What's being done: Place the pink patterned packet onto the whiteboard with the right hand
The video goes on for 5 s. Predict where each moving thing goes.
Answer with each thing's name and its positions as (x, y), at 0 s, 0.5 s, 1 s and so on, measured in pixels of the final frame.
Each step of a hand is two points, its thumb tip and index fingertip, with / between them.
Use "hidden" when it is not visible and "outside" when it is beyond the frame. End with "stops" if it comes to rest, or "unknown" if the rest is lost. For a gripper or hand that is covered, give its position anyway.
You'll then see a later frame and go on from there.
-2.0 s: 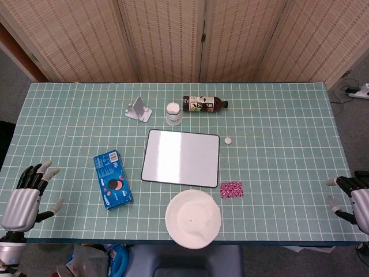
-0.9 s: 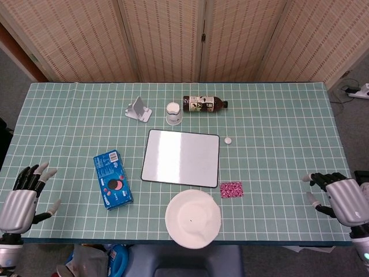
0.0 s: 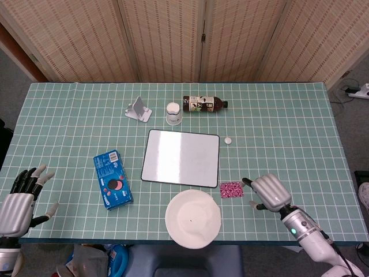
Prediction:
pink patterned packet: (231, 189) (231, 189) (231, 189) (231, 189) (231, 189) (231, 189) (231, 190) (225, 179) (208, 169) (201, 166) (201, 169)
left hand: (58, 204)/(54, 173) (56, 204)/(53, 174) (56, 204)/(52, 174) (56, 204)/(52, 174) (56, 204)/(52, 174) (56, 204)/(52, 174) (56, 204)/(52, 174) (53, 204)/(50, 174) stops
right hand: (250, 202)/(241, 185) (239, 202)/(226, 178) (236, 202)/(224, 179) (235, 200)/(224, 179) (236, 200)/(225, 179) (236, 199)/(225, 179) (236, 199)/(225, 179) (230, 189)/(222, 169) (213, 177)/(204, 160) (209, 174)/(196, 152) (227, 165)/(216, 140)

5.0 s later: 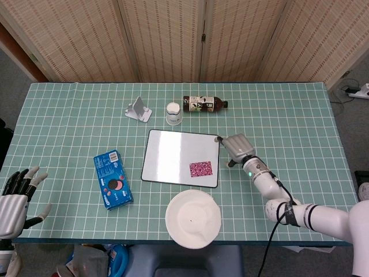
small white round magnet: hidden (228, 140) (228, 140) (228, 140) (228, 140) (230, 144) (231, 145) (230, 147) (225, 144) (204, 158) (201, 165)
right hand: (227, 165)/(216, 140) (234, 156)/(226, 135) (231, 151)/(224, 134) (231, 150)/(225, 133) (229, 148)/(224, 134) (232, 148)/(227, 138) (232, 149)/(228, 140) (231, 150)/(227, 141) (227, 148)/(222, 138) (205, 162)/(199, 153) (203, 169)/(196, 160)

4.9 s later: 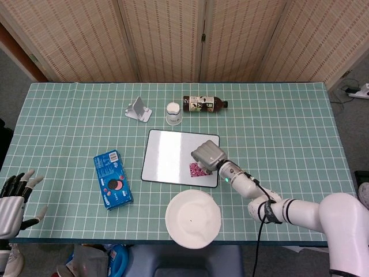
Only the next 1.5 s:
right hand: (203, 168)/(197, 160) (204, 171)/(195, 160) (217, 162)/(207, 147) (260, 159)/(254, 142)

